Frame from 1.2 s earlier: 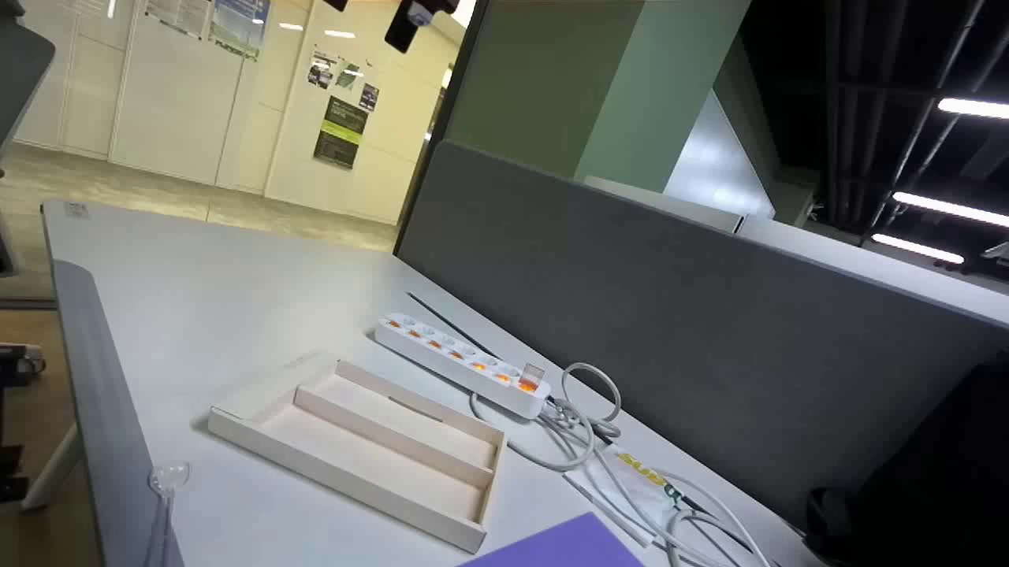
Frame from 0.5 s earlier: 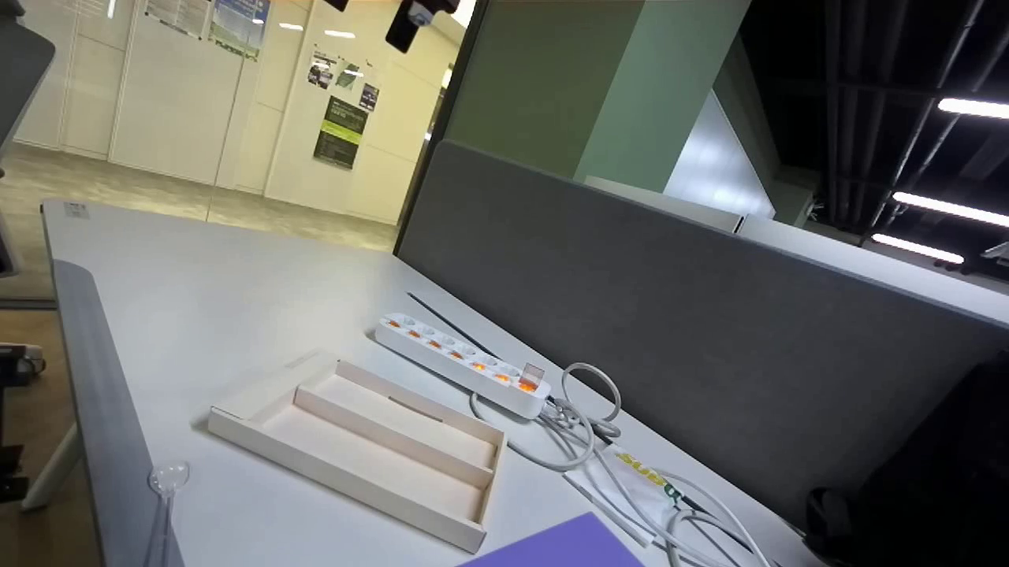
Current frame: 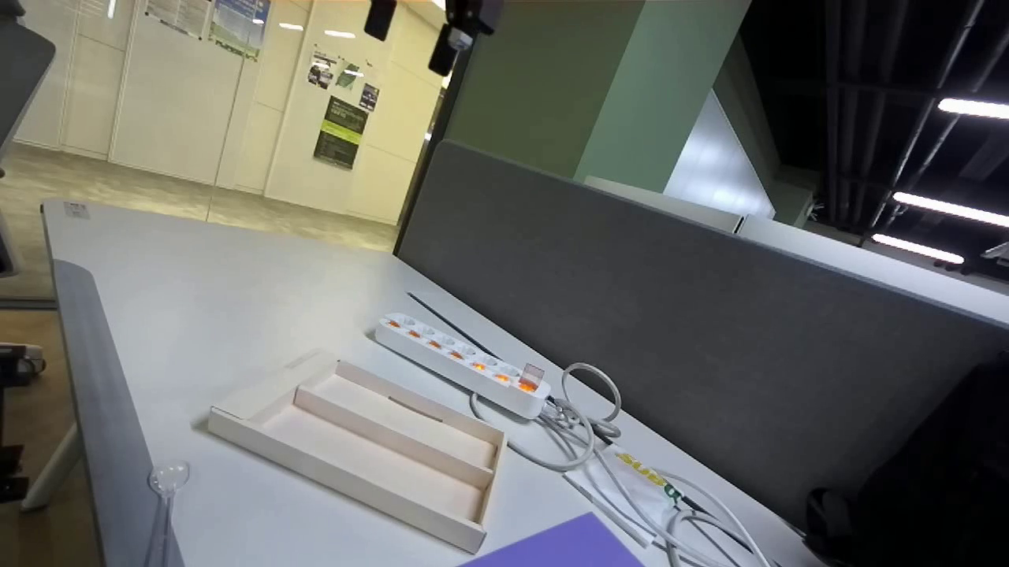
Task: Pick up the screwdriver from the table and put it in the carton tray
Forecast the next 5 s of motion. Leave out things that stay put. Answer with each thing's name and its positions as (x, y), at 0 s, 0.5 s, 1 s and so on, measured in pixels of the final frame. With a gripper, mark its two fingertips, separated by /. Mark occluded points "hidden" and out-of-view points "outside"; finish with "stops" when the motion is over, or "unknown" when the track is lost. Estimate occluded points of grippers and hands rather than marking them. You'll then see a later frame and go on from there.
gripper: (440, 71)/(380, 37) (515, 154)/(459, 125) (528, 256)/(481, 217) (535, 350)/(499, 297) (532, 362)/(498, 307) (549, 459)/(533, 389) (573, 548)/(566, 465) outside/(577, 524) outside/(575, 560) outside outside

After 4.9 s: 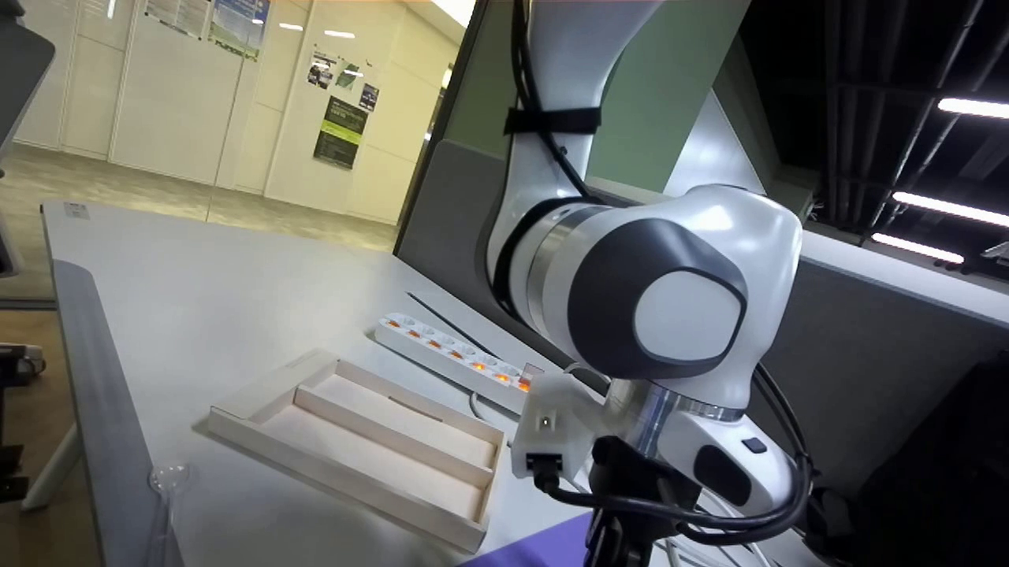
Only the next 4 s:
clear-handled screwdriver: hidden hidden (553, 509) (522, 467) (494, 432) (488, 431) (482, 429) (474, 427) (470, 425)
gripper: outside outside (609, 559)/(607, 542) (572, 467)/(569, 454) (543, 450)/(541, 438) (534, 453)/(533, 441) (524, 445)/(524, 434) (511, 442)/(511, 413) (515, 442)/(518, 395)

